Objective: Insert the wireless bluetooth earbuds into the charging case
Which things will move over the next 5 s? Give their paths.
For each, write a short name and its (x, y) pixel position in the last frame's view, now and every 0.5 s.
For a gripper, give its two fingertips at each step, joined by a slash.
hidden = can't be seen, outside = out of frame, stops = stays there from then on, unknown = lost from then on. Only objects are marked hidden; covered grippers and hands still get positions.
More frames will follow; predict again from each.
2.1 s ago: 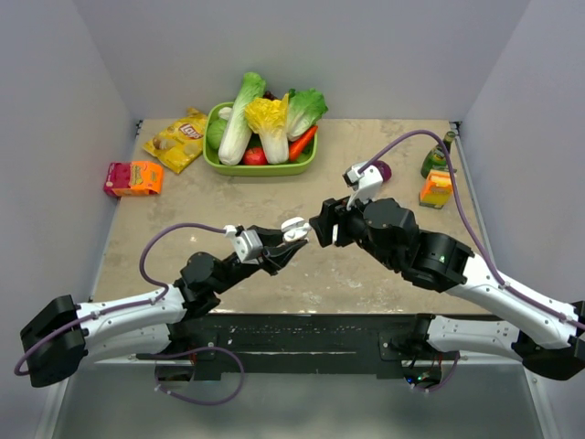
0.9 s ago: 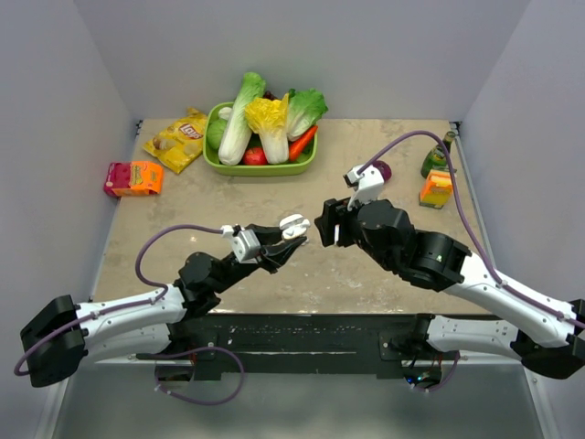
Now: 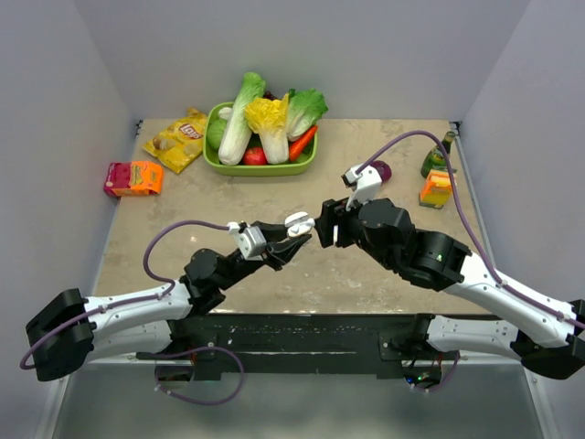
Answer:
white earbud charging case: (299, 224) (303, 222) (304, 220) (304, 220) (304, 221) (306, 230) (308, 246) (308, 251) (309, 251) (308, 247) (306, 240)
robot's left gripper: (306, 225)/(311, 233) (310, 223)/(316, 231) (312, 221)/(318, 230) (311, 221)/(317, 229) (310, 221)/(316, 229) (312, 223)/(317, 232) (312, 244)/(316, 253) (308, 249)/(309, 258) (313, 258)/(312, 267) (313, 254)/(313, 263) (309, 245)/(311, 254)
robot's right gripper: (312, 221)/(335, 212) (316, 219)/(339, 211) (319, 219)/(342, 210) (320, 220)/(344, 211) (319, 221)/(342, 212) (314, 221)/(338, 211) (324, 212)/(346, 201) (324, 242)/(338, 224) (320, 255)/(329, 240) (316, 251)/(329, 238) (315, 244)/(330, 236)

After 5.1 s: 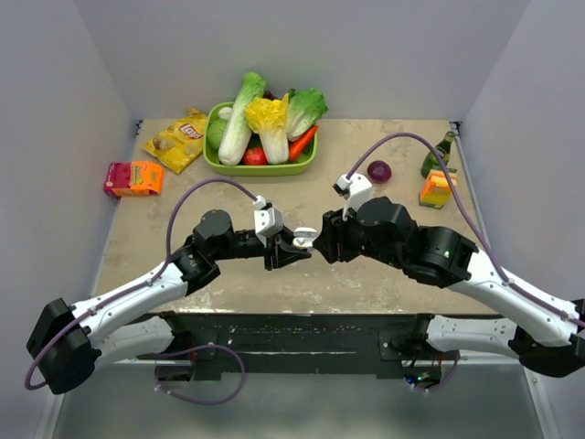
white earbud charging case: (305, 238) (304, 238) (302, 237) (300, 234) (296, 231) (296, 229) (299, 240) (304, 255) stops
robot's left gripper: (309, 244)/(311, 253) (309, 244)/(310, 253) (307, 243)/(309, 252) (305, 240)/(307, 249) (301, 234)/(304, 242) (298, 231)/(302, 239) (304, 243)/(306, 252) (310, 267)/(309, 276) stops
robot's right gripper: (313, 243)/(328, 235) (310, 238)/(324, 232) (308, 238)/(318, 233) (308, 235)/(312, 233) (305, 229)/(309, 228) (296, 230)/(316, 227) (320, 221)/(341, 210) (315, 238)/(334, 222) (306, 239)/(325, 225) (304, 239)/(323, 225) (323, 239)/(342, 222)

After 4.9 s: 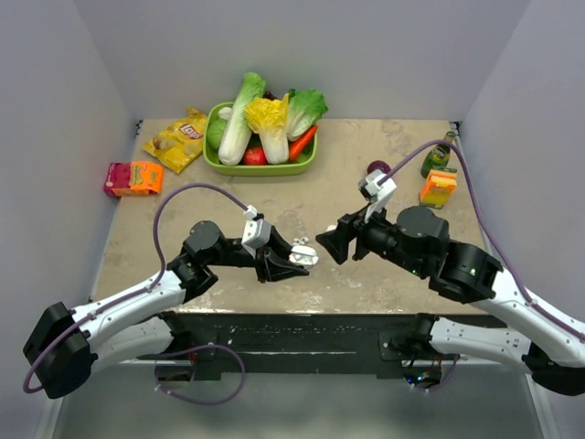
robot's right gripper: (317, 236)/(337, 221) (324, 257)/(342, 235) (319, 261)/(336, 239) (317, 261)/(335, 239) (316, 260)/(335, 238) (311, 258)/(330, 237) (303, 249)/(324, 229) (312, 243)/(335, 221) (310, 240)/(333, 219) (307, 244)/(330, 223) (321, 221)/(344, 208)

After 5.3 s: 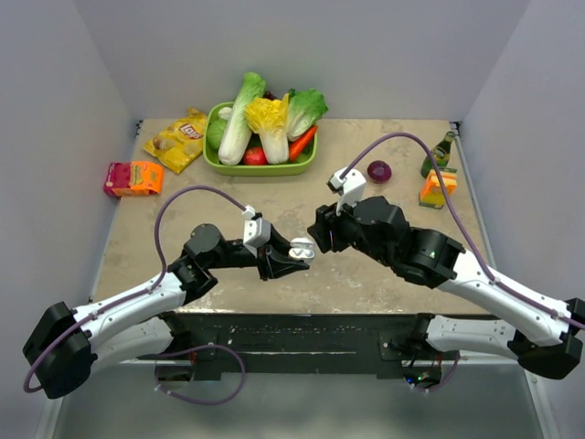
white earbud charging case: (302, 249) (302, 249) (290, 228) (275, 221) (271, 221) stops
robot's left gripper: (309, 256)/(309, 265) (309, 253)/(309, 262) (295, 225)/(301, 229) (272, 226)/(277, 227) (273, 232)/(281, 231) (250, 233)/(262, 231) (227, 244)/(246, 234) (235, 239)/(251, 228) (260, 245)/(282, 245) (254, 254)/(275, 255) (253, 259)/(274, 261)
robot's right gripper: (309, 227)/(325, 218) (303, 236)/(317, 225) (326, 230)/(350, 222) (317, 242)/(341, 232) (315, 241)/(340, 231) (315, 242)/(340, 232) (312, 243)/(343, 234) (314, 237)/(346, 231) (331, 226)/(358, 225) (334, 230)/(355, 231) (347, 224)/(357, 225)

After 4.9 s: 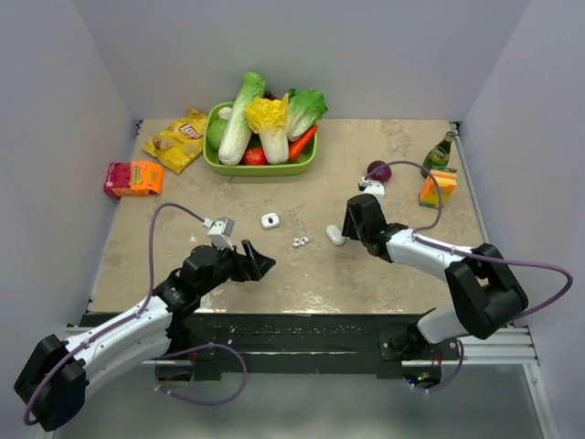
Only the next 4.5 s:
robot's left gripper: (253, 259)/(274, 261) (253, 260)/(274, 262) (254, 263)/(275, 265) (254, 252)/(278, 253) (303, 233)/(332, 239) (315, 229)/(344, 237) (316, 232)/(343, 240) stops
robot's right gripper: (346, 225)/(357, 226) (342, 226)/(356, 227) (333, 223)/(347, 224) (339, 203)/(365, 207) (365, 199)/(391, 203) (370, 211)/(397, 214) (370, 212)/(396, 215) (370, 216)/(397, 219) stops

